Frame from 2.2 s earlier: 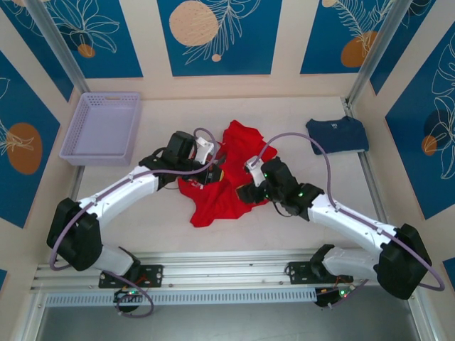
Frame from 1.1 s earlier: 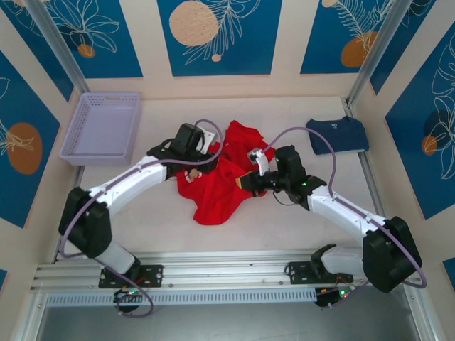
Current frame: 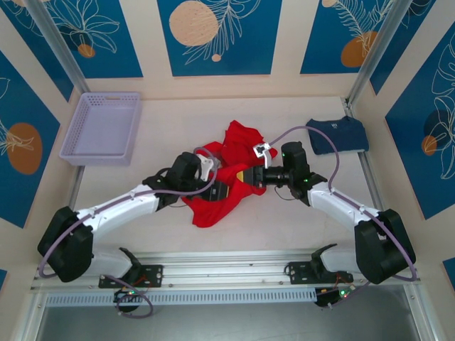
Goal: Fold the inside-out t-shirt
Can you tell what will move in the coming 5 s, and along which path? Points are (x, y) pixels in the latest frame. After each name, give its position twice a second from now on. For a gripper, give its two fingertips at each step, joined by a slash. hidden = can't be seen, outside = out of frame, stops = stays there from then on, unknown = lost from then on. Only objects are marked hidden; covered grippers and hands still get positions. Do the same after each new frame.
robot's left gripper: (220, 189)/(228, 191) (223, 191)/(230, 192) (224, 186)/(224, 186) (212, 176)/(212, 176) (213, 181)/(213, 181) (213, 182)/(213, 182) (213, 182)/(213, 182) (207, 177)/(207, 177) (202, 171)/(204, 172) (212, 190)/(219, 195) (234, 197)/(235, 197)
robot's right gripper: (238, 175)/(238, 174) (239, 174)/(239, 174) (246, 174)/(246, 174) (246, 176)/(249, 176) (246, 179)/(254, 176) (223, 196)/(226, 191) (223, 190)/(225, 188) (231, 186)/(232, 186) (242, 173)/(242, 172) (241, 168)/(241, 168) (243, 165)/(244, 165)

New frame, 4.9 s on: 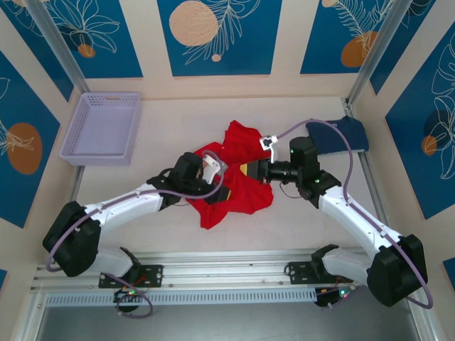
robot's left gripper: (228, 191)/(231, 193) (226, 210)/(229, 215) (225, 189)/(233, 198) (241, 178)/(248, 184) (242, 182)/(242, 182) (230, 175)/(230, 175) (227, 175)/(228, 175) (221, 174)/(221, 174) stops
robot's right gripper: (242, 167)/(242, 167) (251, 165)/(251, 165) (253, 170)/(253, 170) (253, 171)/(253, 171) (251, 170)/(251, 170) (240, 186)/(251, 178) (243, 186)/(244, 185) (254, 167)/(254, 167) (246, 182)/(254, 176) (223, 194)/(231, 184) (233, 181)/(234, 180)

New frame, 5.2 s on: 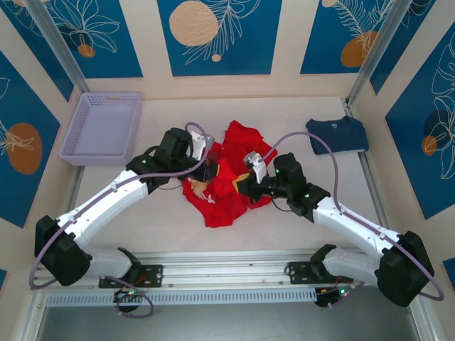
robot's left gripper: (218, 168)/(218, 168) (207, 166)/(215, 167) (210, 177)/(217, 178) (219, 179)/(221, 179) (207, 172)/(207, 172) (203, 167)/(203, 167) (202, 173)/(202, 173) (201, 172)/(201, 172) (201, 174)/(201, 174) (203, 182)/(203, 182) (203, 177)/(203, 177)
robot's right gripper: (234, 182)/(234, 182) (233, 179)/(233, 179) (233, 178)/(233, 178) (234, 178)/(234, 178) (243, 177)/(243, 176) (238, 190)/(240, 187) (236, 180)/(244, 175) (227, 182)/(229, 181) (247, 179)/(247, 179) (251, 202)/(251, 202) (238, 224)/(242, 217)

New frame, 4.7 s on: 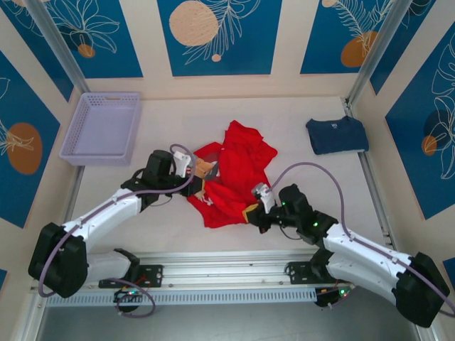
robot's left gripper: (204, 183)/(204, 183) (203, 175)/(203, 175) (203, 176)/(203, 176) (202, 176)/(203, 176) (202, 176)/(203, 176) (202, 183)/(204, 184) (201, 193)/(208, 195) (203, 189)/(211, 192) (204, 186)/(215, 190) (197, 188)/(205, 190) (193, 192)/(201, 194)
robot's right gripper: (244, 212)/(244, 212) (234, 213)/(239, 205) (211, 204)/(219, 194) (210, 197)/(214, 193) (212, 193)/(216, 190) (223, 181)/(223, 180) (221, 179)/(221, 178) (225, 177)/(225, 177) (225, 177)/(225, 177) (234, 174)/(234, 173) (235, 173)/(235, 173)

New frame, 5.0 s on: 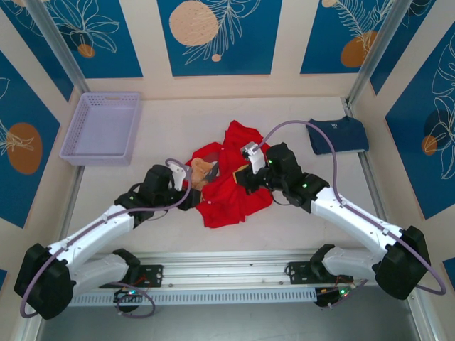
robot's left gripper: (193, 192)/(200, 195) (202, 193)/(206, 195) (202, 191)/(202, 191) (194, 188)/(201, 189) (198, 183)/(203, 183) (199, 189)/(200, 189) (198, 198)/(206, 203) (196, 190)/(210, 202) (194, 185)/(212, 200) (195, 182)/(207, 191) (201, 188)/(208, 194)

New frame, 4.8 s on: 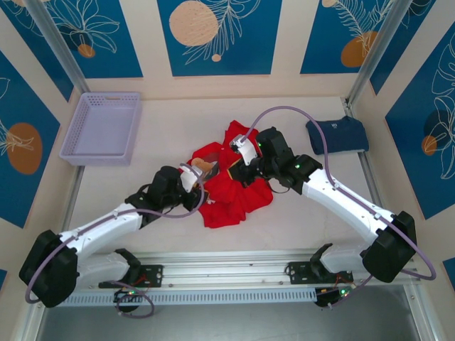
red t-shirt: (227, 176) (227, 176) (228, 176) (226, 176) (224, 175) (213, 150) (215, 159) (216, 180) (215, 185) (213, 154) (215, 158)
robot's left gripper: (198, 185)/(207, 192) (205, 191)/(207, 192) (211, 186)/(211, 186) (182, 167)/(183, 167) (173, 169)/(173, 169) (150, 128)/(150, 128) (123, 95)/(123, 95) (140, 159)/(140, 159) (144, 157)/(144, 157) (139, 122)/(139, 122) (141, 160)/(141, 160)
robot's right gripper: (229, 170)/(229, 170) (229, 170)/(229, 169) (239, 153)/(240, 153) (245, 168)/(255, 164) (253, 178)/(264, 179) (281, 133)/(282, 133) (270, 135)/(273, 135) (260, 183)/(271, 184) (240, 171)/(250, 171) (253, 112)/(253, 112) (259, 187)/(270, 187)

